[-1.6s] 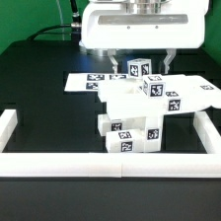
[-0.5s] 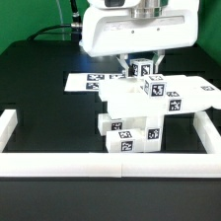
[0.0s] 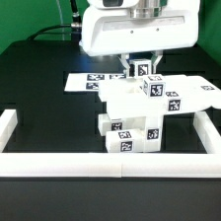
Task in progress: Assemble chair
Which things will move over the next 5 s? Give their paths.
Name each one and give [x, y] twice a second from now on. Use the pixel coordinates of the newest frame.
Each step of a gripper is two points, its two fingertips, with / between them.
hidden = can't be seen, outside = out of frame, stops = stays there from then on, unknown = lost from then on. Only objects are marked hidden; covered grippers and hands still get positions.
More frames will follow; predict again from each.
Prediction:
gripper: [132, 75]/[146, 73] [132, 74]/[146, 75] [133, 73]/[146, 76] [130, 72]/[151, 78] [126, 73]/[160, 76] [124, 75]/[160, 74] [124, 77]/[156, 72] [123, 78]/[150, 72] [130, 76]/[142, 74] [130, 76]/[143, 74] [130, 75]/[145, 76]

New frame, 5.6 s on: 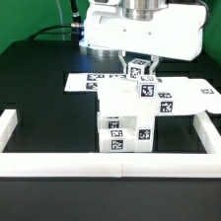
gripper: [134, 74]/[147, 77] [134, 73]/[151, 78] [126, 73]/[160, 77] [125, 75]/[161, 75] [124, 77]/[158, 73] [130, 77]/[150, 74] [133, 76]/[147, 75] [133, 76]/[148, 76] [135, 75]/[149, 77] [131, 74]/[155, 79] [127, 74]/[163, 76]

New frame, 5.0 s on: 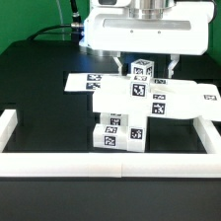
gripper: [127, 74]/[163, 76] [126, 77]/[160, 74] [126, 78]/[156, 73] [132, 78]/[147, 74] [133, 77]/[145, 75] [132, 77]/[147, 76] [134, 75]/[148, 77] [131, 75]/[154, 79] [126, 76]/[161, 77] [127, 79]/[159, 74] [127, 80]/[153, 73]

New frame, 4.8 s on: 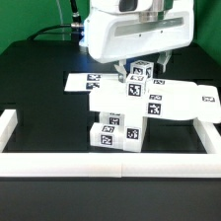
white cube chair nut: [142, 70] [143, 71] [143, 71] [142, 71] [143, 71] [145, 71] stops
gripper: [127, 80]/[155, 73] [131, 79]/[149, 74] [134, 78]/[147, 76] [133, 77]/[148, 77] [137, 76]/[150, 79] [136, 75]/[156, 80] [130, 75]/[165, 79] [129, 78]/[164, 76] [132, 79]/[157, 76] [138, 79]/[151, 77] [137, 77]/[152, 78]

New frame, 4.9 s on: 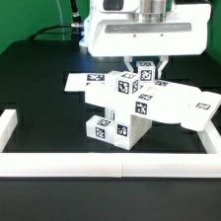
white partly assembled chair: [141, 105] [140, 105] [139, 105] [139, 104] [139, 104] [139, 104] [139, 104] [139, 104] [138, 104] stops
gripper: [137, 78]/[152, 78] [139, 77]/[153, 79] [143, 76]/[154, 80] [145, 76]/[155, 80] [137, 74]/[167, 81] [133, 76]/[169, 78] [132, 78]/[167, 75] [142, 78]/[156, 77] [140, 78]/[155, 77] [141, 77]/[155, 78] [146, 76]/[157, 80]

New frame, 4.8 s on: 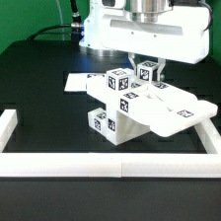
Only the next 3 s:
white partly assembled chair: [137, 103] [136, 103] [136, 102] [136, 102] [136, 102] [134, 102] [131, 101]
gripper: [144, 76]/[156, 79] [146, 76]/[158, 80] [138, 74]/[170, 80] [136, 76]/[172, 76] [133, 78]/[167, 75] [140, 78]/[159, 76] [142, 77]/[157, 77]

